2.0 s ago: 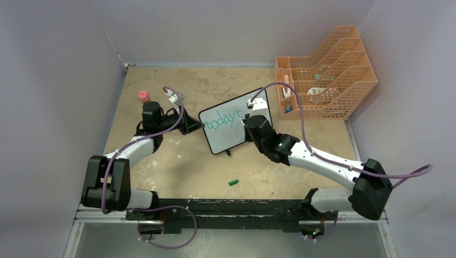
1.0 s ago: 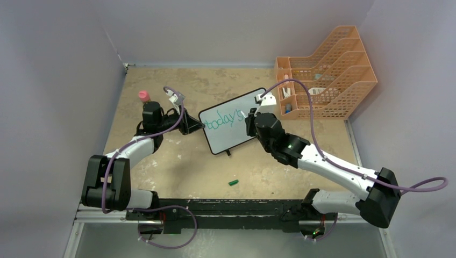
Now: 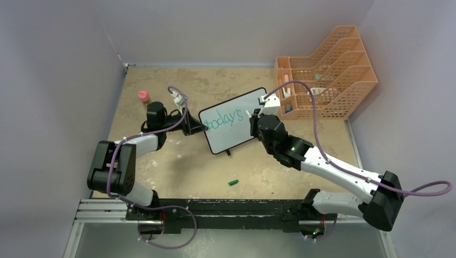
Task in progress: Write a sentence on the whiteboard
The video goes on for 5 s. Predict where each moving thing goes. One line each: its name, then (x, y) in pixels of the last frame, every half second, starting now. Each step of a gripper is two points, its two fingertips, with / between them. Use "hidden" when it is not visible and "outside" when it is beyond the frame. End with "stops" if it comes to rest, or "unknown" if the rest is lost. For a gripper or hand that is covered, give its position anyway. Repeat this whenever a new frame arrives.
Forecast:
white marker with green ink: (250, 116) (259, 113) (255, 113) (256, 110) (256, 108) (256, 105) (254, 105) (253, 108) (255, 115) stops
robot's right gripper: (252, 118)/(254, 117) (260, 114)/(262, 114) (256, 114)/(258, 114) (257, 111)/(259, 111) (258, 110)/(259, 109) (257, 106)/(259, 106) (255, 106)/(256, 106) (255, 109)/(256, 109) (256, 117)/(258, 116) stops

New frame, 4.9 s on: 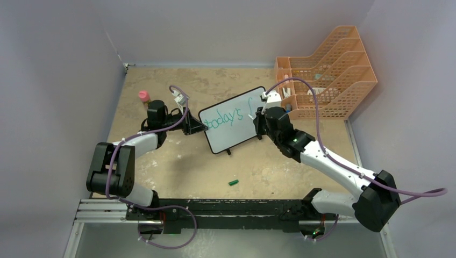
white marker with green ink: (253, 119) (252, 111) (252, 112) (254, 110) (255, 109) (257, 107) (257, 107) (257, 107) (257, 108) stops
robot's right gripper: (255, 120)/(257, 119) (254, 112)/(256, 112) (253, 113)/(255, 112) (255, 111)/(257, 110) (256, 110)/(258, 109) (258, 108)/(260, 108) (258, 108)/(260, 108) (258, 109)/(260, 109) (258, 109)/(259, 109) (258, 111)/(259, 111) (258, 113)/(260, 113)

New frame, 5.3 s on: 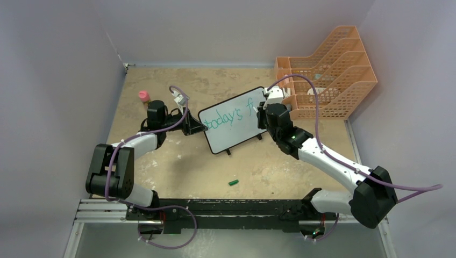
white marker with green ink: (258, 112) (259, 111) (259, 110) (259, 108) (259, 106) (259, 106) (259, 107) (260, 109) (261, 111) (262, 108) (262, 98)
robot's right gripper: (259, 113)/(260, 113) (260, 112)/(262, 112) (261, 111)/(263, 111) (261, 110)/(263, 109) (261, 107)/(263, 107) (261, 108)/(263, 107) (261, 109)/(263, 109) (261, 110)/(263, 110) (262, 112)/(264, 112) (264, 111)/(266, 111) (263, 98)/(265, 98)

